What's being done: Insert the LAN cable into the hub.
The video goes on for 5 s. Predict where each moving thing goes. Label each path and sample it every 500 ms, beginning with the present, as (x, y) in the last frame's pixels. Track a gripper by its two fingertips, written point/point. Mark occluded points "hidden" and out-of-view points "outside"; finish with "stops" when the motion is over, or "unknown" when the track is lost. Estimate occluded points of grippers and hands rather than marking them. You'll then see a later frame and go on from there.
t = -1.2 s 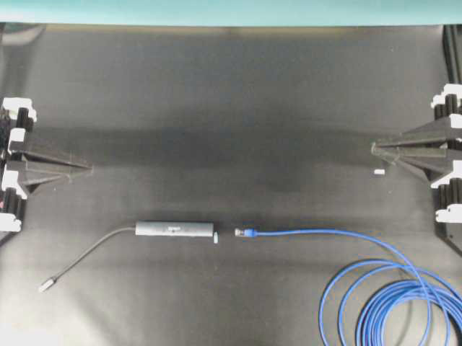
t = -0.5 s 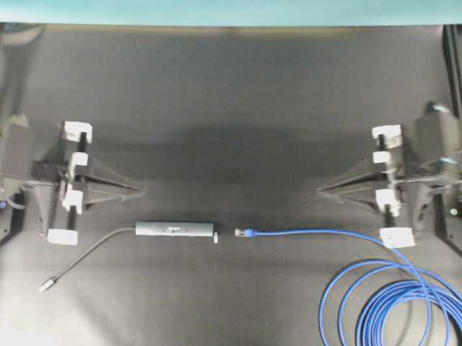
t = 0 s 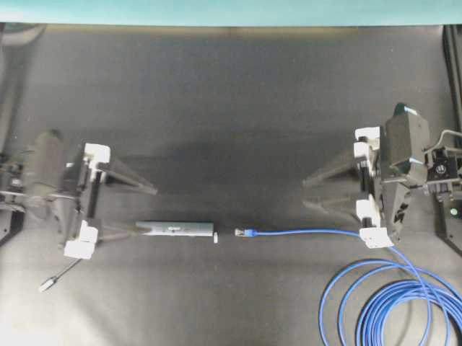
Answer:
silver USB hub: (174, 229) (174, 229) (174, 229) (175, 230) (178, 231) (177, 229) (175, 227) (173, 226) (177, 225) (182, 225) (184, 225)
robot's left gripper: (162, 183)/(155, 228) (169, 199)/(164, 234) (186, 208)/(183, 242) (190, 214)/(188, 243) (196, 220)/(195, 235) (204, 215)/(203, 232) (195, 214)/(194, 231) (195, 214)/(194, 231) (197, 215)/(196, 232) (206, 215)/(204, 233) (206, 216)/(205, 233)
robot's right gripper: (303, 206)/(303, 178) (303, 211)/(304, 165) (302, 210)/(304, 165) (303, 215)/(304, 170) (304, 221)/(305, 176) (271, 236)/(271, 195) (248, 243)/(248, 206) (247, 251)/(247, 223) (247, 241)/(247, 230) (238, 237)/(238, 226) (231, 234)/(231, 223)

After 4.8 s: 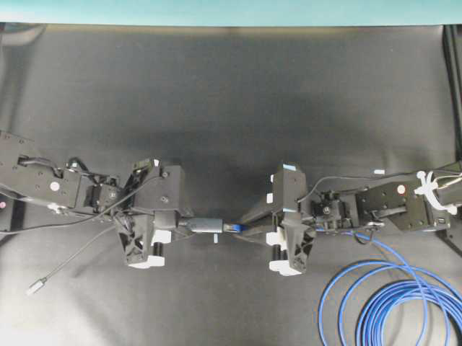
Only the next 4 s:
silver USB hub: (183, 225) (184, 224) (187, 224) (191, 223) (190, 223) (193, 219) (189, 216) (178, 217) (171, 217)
robot's left gripper: (205, 215)/(204, 232) (207, 215)/(206, 233) (212, 214)/(211, 232) (221, 212)/(219, 229) (223, 213)/(222, 230) (225, 211)/(224, 228) (230, 206)/(229, 223) (214, 208)/(212, 225) (202, 208)/(200, 225)
robot's right gripper: (234, 235)/(234, 224) (231, 233)/(231, 222) (233, 233)/(233, 222) (234, 234)/(234, 223) (230, 233)/(230, 222) (229, 230)/(229, 219) (229, 226)/(229, 215) (228, 231)/(229, 206) (247, 239)/(249, 195)

